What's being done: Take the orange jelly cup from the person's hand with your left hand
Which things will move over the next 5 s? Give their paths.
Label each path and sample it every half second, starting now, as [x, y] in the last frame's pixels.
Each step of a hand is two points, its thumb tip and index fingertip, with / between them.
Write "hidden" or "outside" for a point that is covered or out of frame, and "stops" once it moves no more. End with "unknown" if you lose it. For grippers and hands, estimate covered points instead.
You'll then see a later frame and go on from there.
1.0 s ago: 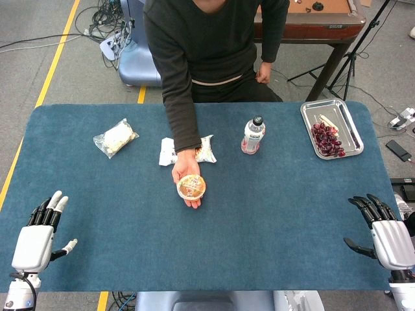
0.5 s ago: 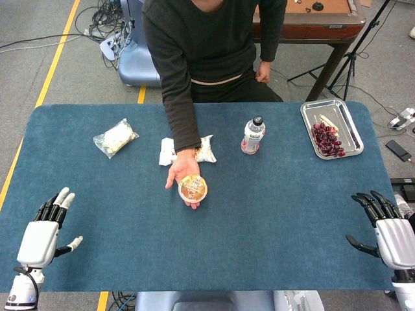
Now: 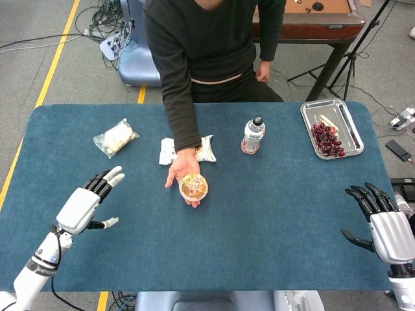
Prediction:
orange jelly cup: [193, 187] [193, 187] [193, 188] [194, 188] [195, 189] [196, 190] [172, 184] [151, 194] [143, 197] [140, 194] [139, 194]
left robot hand: [118, 219]/[124, 175] [158, 211]/[179, 173] [178, 207]/[207, 175] [186, 208]/[217, 180] [188, 207]/[215, 182] [190, 204]/[211, 180] [170, 198]/[185, 171] [149, 209]/[164, 184] [142, 212]/[160, 184] [133, 205]/[150, 170] [113, 213]/[120, 174]
right robot hand: [342, 230]/[345, 190] [339, 231]/[342, 190] [342, 231]/[346, 191] [349, 234]/[353, 194] [351, 235]/[356, 195] [351, 236]/[357, 197] [349, 237]/[355, 197] [346, 236]/[351, 196] [348, 238]/[353, 197] [348, 237]/[353, 198] [344, 237]/[348, 197]
human hand on the left: [167, 187]/[189, 204] [167, 187]/[188, 204] [167, 187]/[188, 205] [169, 186]/[189, 205] [169, 186]/[189, 205] [169, 186]/[189, 204] [170, 186]/[189, 203] [168, 188]/[190, 202] [170, 189]/[192, 200] [174, 189]/[193, 199] [175, 189]/[193, 198]

